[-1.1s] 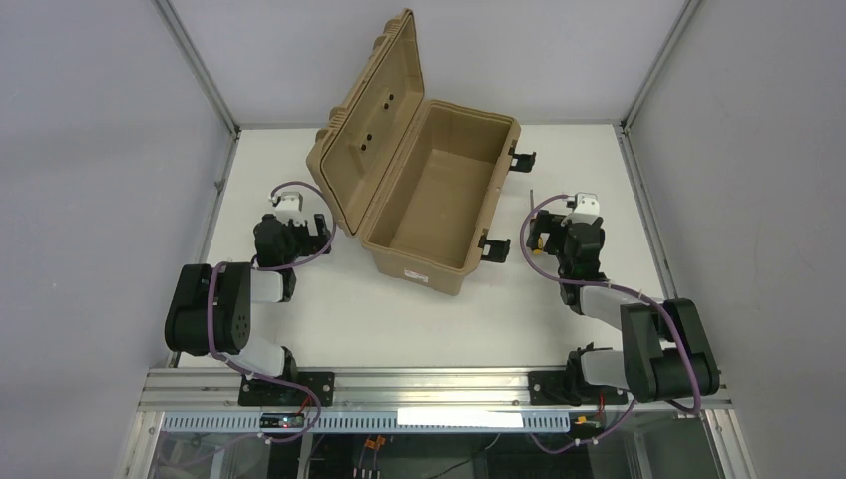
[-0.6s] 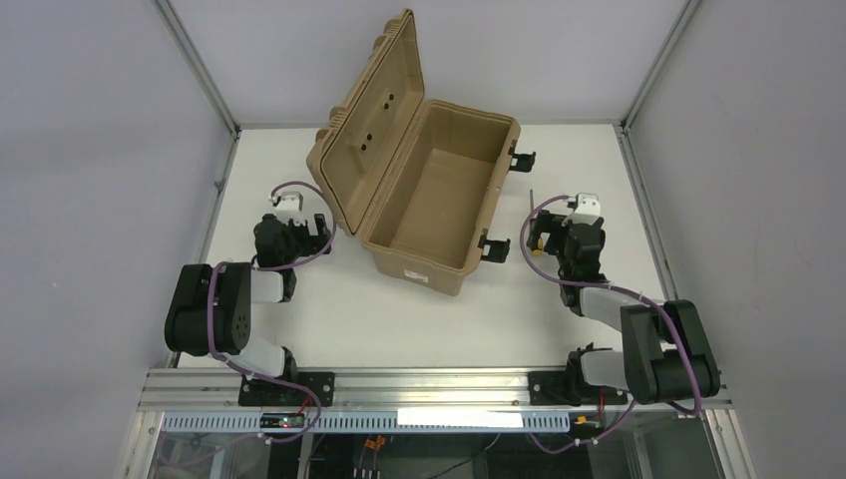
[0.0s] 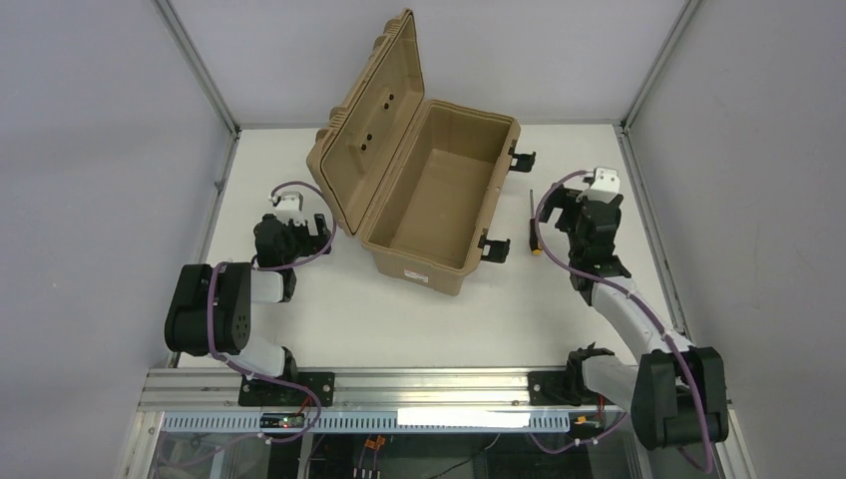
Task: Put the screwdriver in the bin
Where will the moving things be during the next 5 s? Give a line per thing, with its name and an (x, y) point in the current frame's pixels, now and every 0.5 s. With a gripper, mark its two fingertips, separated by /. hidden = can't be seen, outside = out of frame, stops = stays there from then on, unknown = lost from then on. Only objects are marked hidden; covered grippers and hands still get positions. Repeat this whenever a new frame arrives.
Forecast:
black and yellow screwdriver: (534, 222) (534, 222) (534, 222) (534, 222) (534, 222) (534, 222) (534, 222) (537, 219) (550, 192) (569, 144) (557, 118)
right gripper: (541, 220)/(560, 229) (560, 180)/(584, 189) (584, 142)/(612, 152) (582, 128)/(610, 137) (553, 150)/(577, 153) (530, 191)/(550, 193) (525, 221)/(542, 222) (533, 226)/(541, 226) (544, 199)/(553, 200) (560, 153)/(571, 156) (547, 129)/(558, 132)

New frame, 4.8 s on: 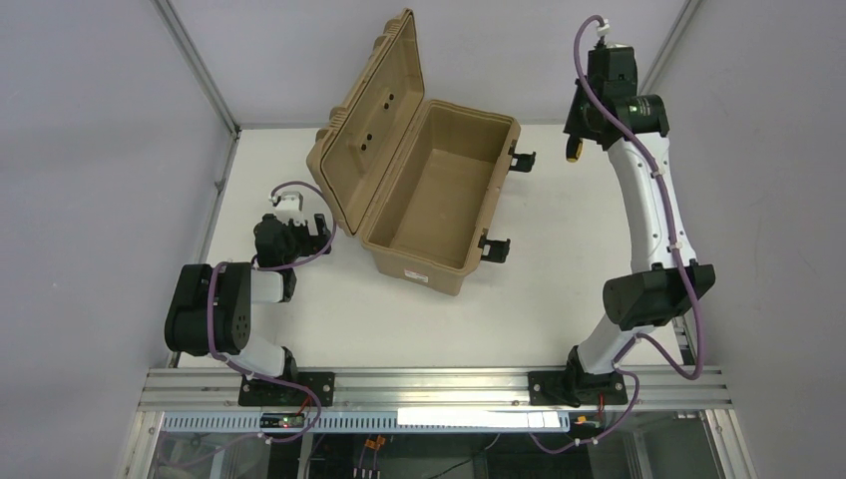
black and yellow screwdriver: (578, 122) (535, 118) (487, 135) (457, 163) (455, 191) (448, 198) (441, 195) stops
right gripper: (568, 132)/(579, 135) (525, 130)/(535, 133) (476, 147)/(486, 150) (445, 174)/(455, 177) (442, 198)/(454, 203) (432, 199)/(451, 207) (423, 173)/(445, 184) (425, 145)/(448, 153) (454, 131)/(478, 135) (525, 132)/(549, 134) (562, 139)/(588, 142)

